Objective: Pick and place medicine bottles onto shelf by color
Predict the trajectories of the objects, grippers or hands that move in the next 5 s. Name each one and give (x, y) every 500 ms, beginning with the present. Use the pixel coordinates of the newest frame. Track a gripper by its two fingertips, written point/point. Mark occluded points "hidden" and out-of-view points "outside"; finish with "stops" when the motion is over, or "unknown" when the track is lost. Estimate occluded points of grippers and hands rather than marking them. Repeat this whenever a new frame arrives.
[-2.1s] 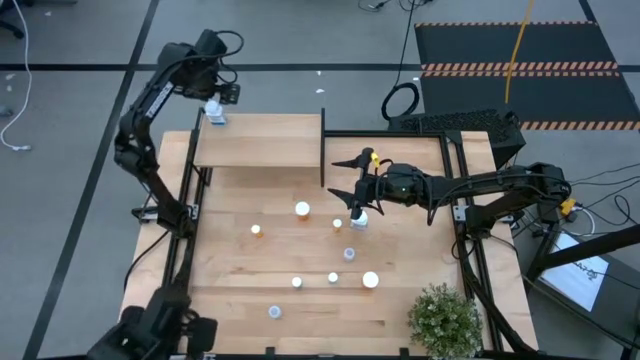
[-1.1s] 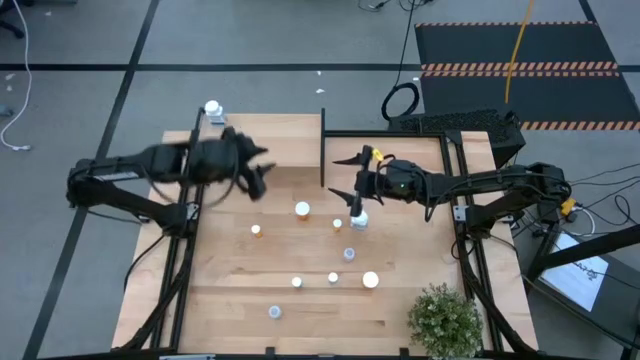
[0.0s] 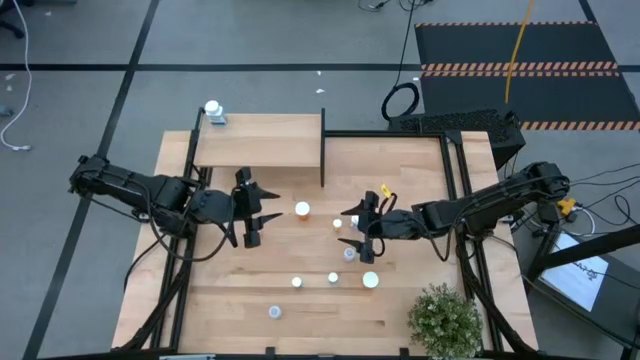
large white medicine bottle: (359, 220) (359, 220) (359, 220) (359, 220) (359, 220) (359, 218) (360, 205) (352, 228) (346, 239) (341, 244) (341, 246)
robot's left gripper: (281, 197)/(283, 213) (283, 199)/(285, 215) (283, 200)/(286, 215) (283, 199)/(286, 215) (283, 199)/(286, 215) (284, 199)/(286, 215) (300, 210)/(302, 226) (325, 227)/(323, 254) (340, 229)/(335, 258) (343, 235)/(336, 262) (342, 240)/(337, 257)
robot's right gripper: (338, 238)/(342, 214) (361, 235)/(364, 212) (364, 229)/(369, 208) (359, 227)/(364, 207) (356, 223)/(359, 209) (356, 221)/(358, 208) (360, 211)/(361, 198) (358, 235)/(354, 220) (353, 245)/(348, 232) (347, 251)/(341, 239) (348, 253)/(341, 242)

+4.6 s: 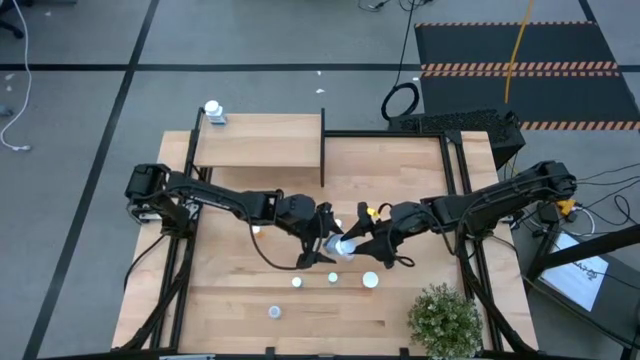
large white medicine bottle: (340, 245) (341, 246) (337, 241) (326, 221) (331, 199) (334, 207) (337, 213) (337, 215) (338, 216) (337, 220) (336, 222)
robot's left gripper: (343, 236)/(335, 262) (342, 240)/(337, 256) (340, 236)/(335, 253) (327, 212)/(328, 230) (331, 191)/(338, 208) (342, 197)/(348, 215) (343, 202)/(349, 221) (338, 204)/(344, 233) (333, 207)/(338, 235) (341, 208)/(343, 230) (344, 212)/(346, 229)
robot's right gripper: (347, 251)/(341, 240) (348, 253)/(342, 242) (348, 251)/(340, 235) (338, 223)/(343, 198) (335, 217)/(341, 193) (334, 218)/(339, 193) (334, 220)/(336, 202) (335, 222)/(336, 203) (336, 224)/(337, 205) (335, 230)/(334, 210) (334, 230)/(334, 210)

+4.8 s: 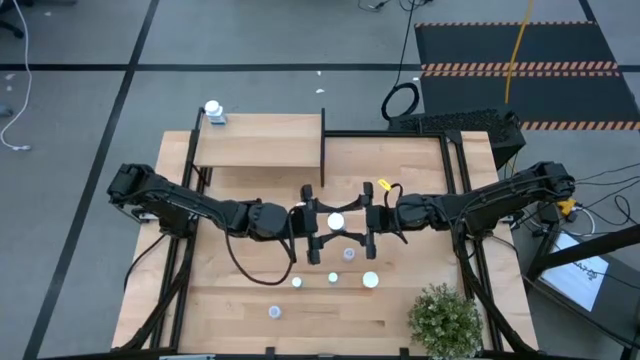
large white medicine bottle: (336, 222) (336, 221) (333, 217) (323, 199) (319, 190) (322, 196) (322, 204) (323, 213) (320, 228) (320, 237) (321, 238)
robot's left gripper: (344, 211)/(347, 230) (344, 214)/(346, 230) (343, 212)/(345, 227) (325, 185)/(332, 199) (320, 172)/(329, 183) (326, 186)/(333, 198) (326, 187)/(334, 201) (307, 196)/(313, 215) (294, 224)/(295, 243) (297, 244)/(293, 270) (311, 230)/(307, 258)
robot's right gripper: (334, 230)/(334, 210) (334, 230)/(334, 210) (334, 228)/(335, 206) (334, 222)/(341, 195) (320, 209)/(332, 185) (315, 205)/(326, 184) (318, 200)/(323, 190) (311, 217)/(314, 205) (314, 247)/(312, 238) (319, 251)/(316, 242) (324, 257)/(321, 248)

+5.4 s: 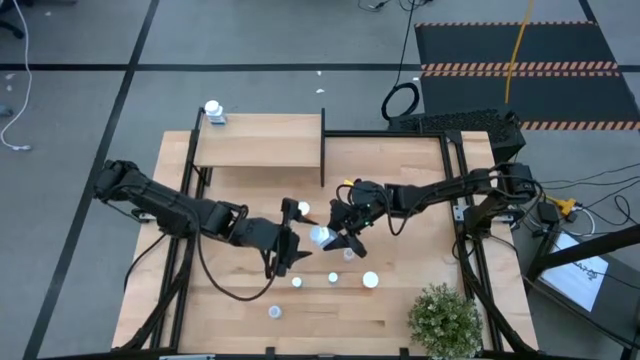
large white medicine bottle: (323, 236) (317, 217) (314, 209) (315, 208) (315, 207) (315, 208) (315, 208) (314, 208) (312, 210) (312, 224) (312, 235)
robot's left gripper: (318, 223)/(312, 251) (320, 199)/(319, 227) (314, 196)/(316, 220) (316, 200)/(317, 213) (313, 199)/(315, 213) (313, 197)/(315, 215) (315, 200)/(316, 213) (316, 201)/(317, 214) (316, 203)/(316, 216) (298, 199)/(299, 213) (275, 204)/(275, 213)
robot's right gripper: (322, 248)/(319, 239) (313, 222)/(312, 211) (312, 219)/(311, 207) (311, 216)/(311, 204) (311, 215)/(311, 204) (311, 215)/(311, 204) (311, 216)/(311, 204) (311, 216)/(311, 204) (310, 217)/(310, 201) (321, 217)/(320, 196) (334, 214)/(334, 194)

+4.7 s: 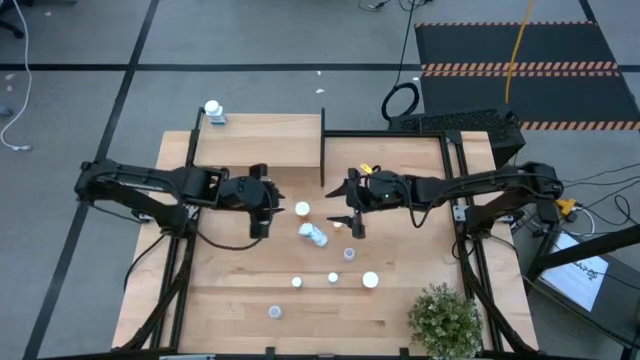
large white medicine bottle: (313, 234) (312, 235) (310, 237) (313, 240) (315, 238) (311, 231) (307, 220) (313, 214) (318, 213) (323, 212) (326, 213)
robot's left gripper: (284, 199)/(284, 209) (281, 211)/(281, 220) (299, 227)/(301, 243) (306, 233)/(308, 249) (310, 236)/(311, 245) (307, 227)/(308, 238) (295, 217)/(295, 228) (306, 208)/(307, 221) (316, 207)/(317, 220) (313, 206)/(315, 221) (309, 197)/(313, 218)
robot's right gripper: (328, 218)/(327, 197) (332, 220)/(333, 200) (327, 225)/(327, 204) (327, 226)/(326, 205) (327, 226)/(326, 205) (326, 225)/(326, 204) (326, 223)/(326, 203) (317, 223)/(316, 200) (318, 227)/(316, 206) (317, 222)/(316, 210) (320, 222)/(321, 210)

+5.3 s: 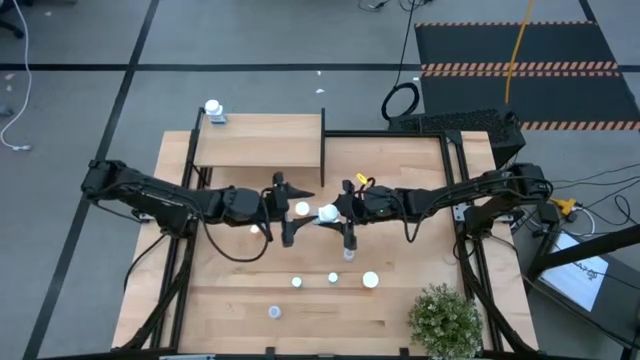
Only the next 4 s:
robot's left gripper: (315, 196)/(319, 217) (324, 198)/(327, 217) (325, 203)/(327, 215) (322, 198)/(324, 210) stops

